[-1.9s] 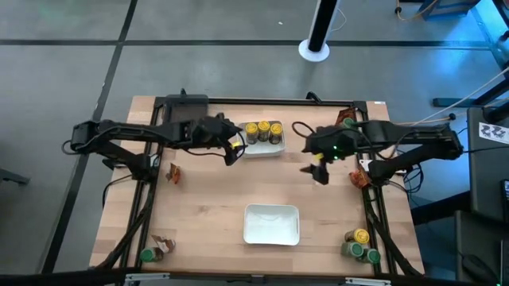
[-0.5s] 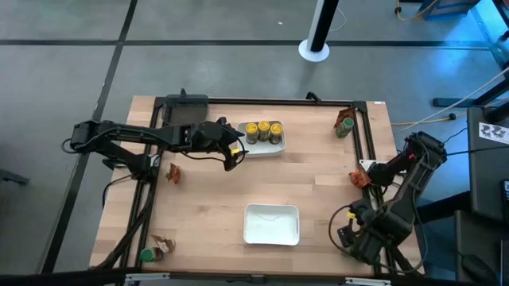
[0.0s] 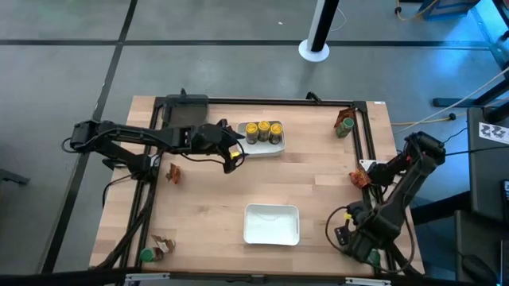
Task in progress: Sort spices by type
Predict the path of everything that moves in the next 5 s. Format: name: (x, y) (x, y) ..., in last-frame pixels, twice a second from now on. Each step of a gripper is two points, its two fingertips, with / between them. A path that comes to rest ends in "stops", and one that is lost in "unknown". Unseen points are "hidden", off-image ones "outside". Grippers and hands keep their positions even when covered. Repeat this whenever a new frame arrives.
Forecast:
yellow-lidded spice jar: hidden hidden hidden hidden (326, 195) (302, 176) (277, 165) (271, 160) (270, 151) hidden hidden
robot's left gripper: (245, 138)/(248, 153) (247, 136)/(250, 152) (247, 136)/(250, 152) (247, 136)/(250, 152) (246, 137)/(249, 153) (250, 141)/(252, 153) (261, 157)/(261, 158) (264, 160)/(264, 160) (247, 151)/(247, 151) (238, 154)/(238, 155) (239, 156)/(239, 156)
robot's right gripper: (350, 237)/(371, 232) (350, 239)/(371, 234) (353, 238)/(367, 235) (348, 233)/(361, 227) (334, 204)/(345, 196) (305, 180)/(314, 170) (279, 169)/(286, 157) (269, 159)/(276, 146) (268, 150)/(274, 138) (266, 140)/(272, 129) (265, 141)/(272, 132)

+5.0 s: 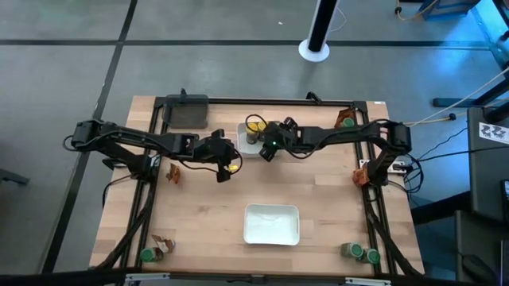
brown spice packet with white label: (173, 173) (173, 173) (173, 173) (173, 173) (173, 173) (173, 173) (173, 173) hidden hidden (181, 172) (186, 175)
robot's left gripper: (239, 156)/(239, 156) (239, 156)/(239, 156) (238, 156)/(238, 156) (238, 153)/(239, 157) (221, 143)/(225, 154) (179, 152)/(186, 160) (168, 165)/(176, 171) (167, 168)/(176, 174) (173, 171)/(176, 173) (177, 168)/(177, 168) (185, 151)/(185, 151)
robot's right gripper: (265, 141)/(272, 132) (265, 141)/(272, 132) (262, 142)/(271, 131) (260, 144)/(269, 129) (277, 155)/(288, 138) (294, 177)/(305, 161) stops

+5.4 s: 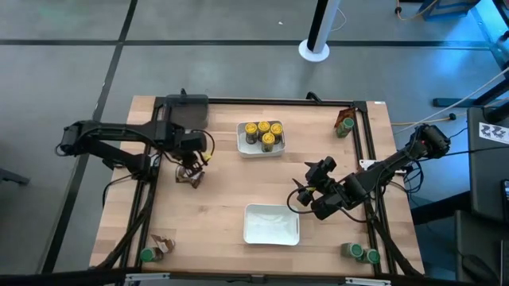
brown spice packet with white label: (189, 176) (189, 176) (189, 176) (188, 176) (188, 178) (193, 181) (197, 158) hidden hidden hidden hidden
robot's left gripper: (192, 154)/(194, 159) (201, 164)/(204, 174) (199, 170)/(204, 177) (200, 170)/(204, 177) (201, 173)/(203, 176) (206, 174)/(206, 174) (209, 146)/(209, 146) (210, 107)/(210, 108) (203, 87)/(203, 87) (201, 94)/(201, 94) (199, 105)/(199, 106)

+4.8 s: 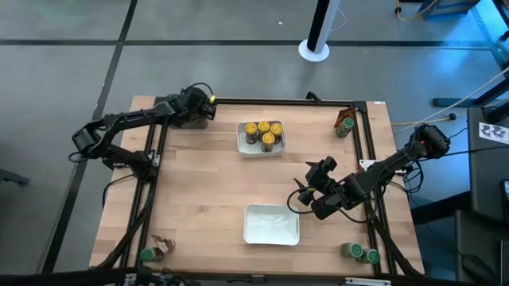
robot's left gripper: (200, 102)/(200, 102) (197, 109)/(197, 110) (198, 111)/(200, 111) (197, 98)/(203, 101) (215, 112)/(219, 118) (222, 142)/(224, 149) (220, 154)/(221, 161) stops
robot's right gripper: (294, 178)/(306, 163) (294, 178)/(306, 163) (294, 178)/(305, 163) (294, 178)/(305, 163) (293, 179)/(304, 164) (301, 166)/(312, 152) (327, 155)/(341, 141) (339, 158)/(354, 147) (350, 173)/(364, 162) (352, 176)/(363, 168) (357, 173)/(360, 171)

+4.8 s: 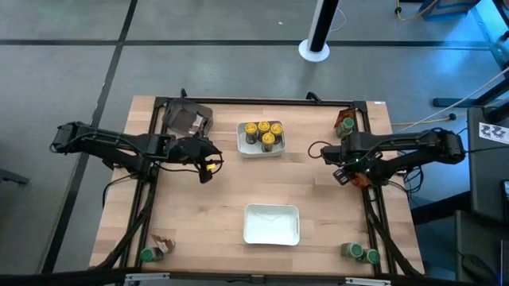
red-orange spice packet: (360, 178) (356, 173) (324, 162) (292, 157) (278, 163) (276, 170) (276, 172) (274, 172) (271, 179) stops
robot's right gripper: (355, 176)/(362, 171) (356, 170)/(357, 169) (330, 157)/(330, 157) (297, 155)/(297, 155) (279, 162)/(279, 162) (279, 169)/(280, 169) (273, 169)/(273, 169) (276, 171)/(276, 171) (271, 173)/(271, 173) stops

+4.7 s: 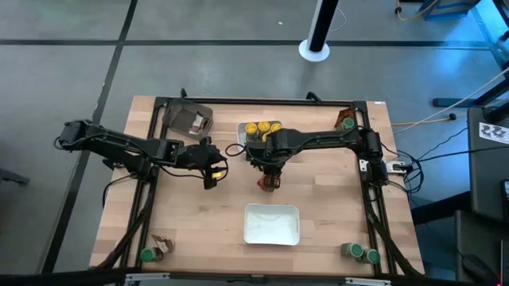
red-orange spice packet: (268, 180) (267, 180) (266, 180) (266, 180) (266, 179) (265, 179) (259, 179) (257, 179) (255, 174) (250, 168) (245, 167)
robot's left gripper: (227, 160)/(228, 167) (231, 159)/(232, 167) (245, 171)/(246, 178) (251, 176)/(251, 183) (255, 178)/(255, 185) (255, 178)/(255, 185) (255, 177)/(255, 184) (254, 178)/(255, 184) (240, 171)/(241, 178) (234, 155)/(237, 160) (236, 152)/(238, 157)
robot's right gripper: (271, 172)/(271, 167) (275, 175)/(276, 170) (281, 179)/(281, 174) (276, 183)/(277, 178) (278, 182)/(279, 172) (275, 181)/(274, 171) (265, 180)/(263, 171) (262, 176)/(261, 174) (259, 169)/(259, 169) (254, 165)/(254, 164) (248, 163)/(248, 163)

